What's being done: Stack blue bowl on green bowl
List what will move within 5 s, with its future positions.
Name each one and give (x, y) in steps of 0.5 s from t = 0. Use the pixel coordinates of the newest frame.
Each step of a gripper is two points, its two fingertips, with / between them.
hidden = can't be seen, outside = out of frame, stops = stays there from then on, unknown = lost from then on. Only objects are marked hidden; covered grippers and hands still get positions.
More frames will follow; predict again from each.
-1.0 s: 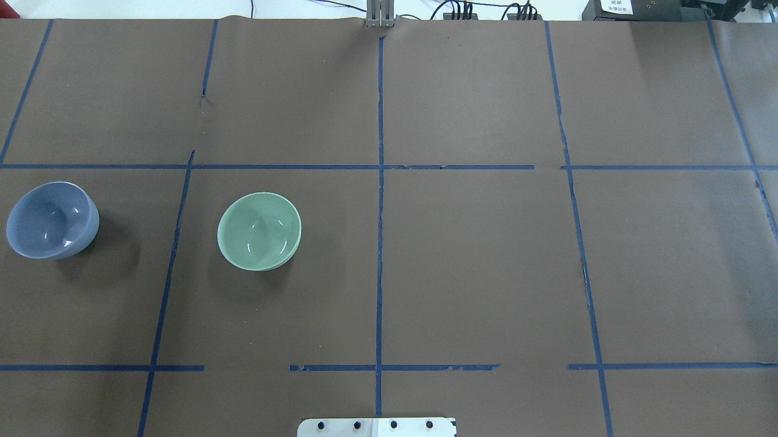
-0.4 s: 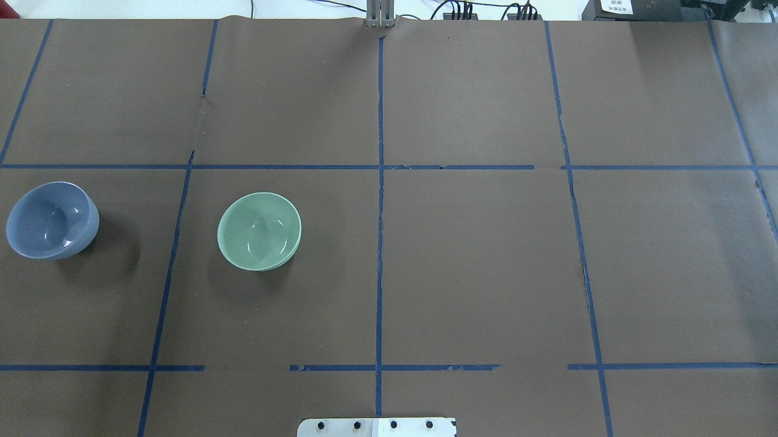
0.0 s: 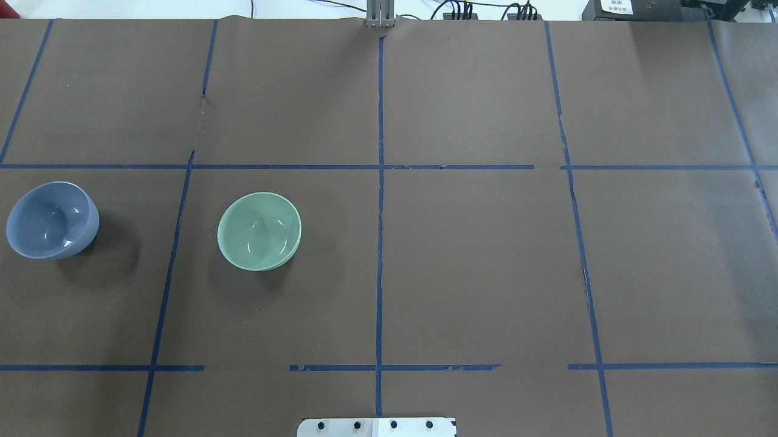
blue bowl: (52, 221) (52, 221) (52, 221) (52, 221) (53, 221) (58, 214) (128, 199) (202, 184) (245, 209) (252, 223) (258, 228)
black robot gripper: outside outside outside (19, 214)/(0, 225) (17, 221)/(9, 224) (20, 215)/(12, 219) (89, 207)/(82, 211) (163, 198)/(157, 203) (206, 225)/(200, 228) (215, 238)/(210, 241) (223, 243)/(218, 246)

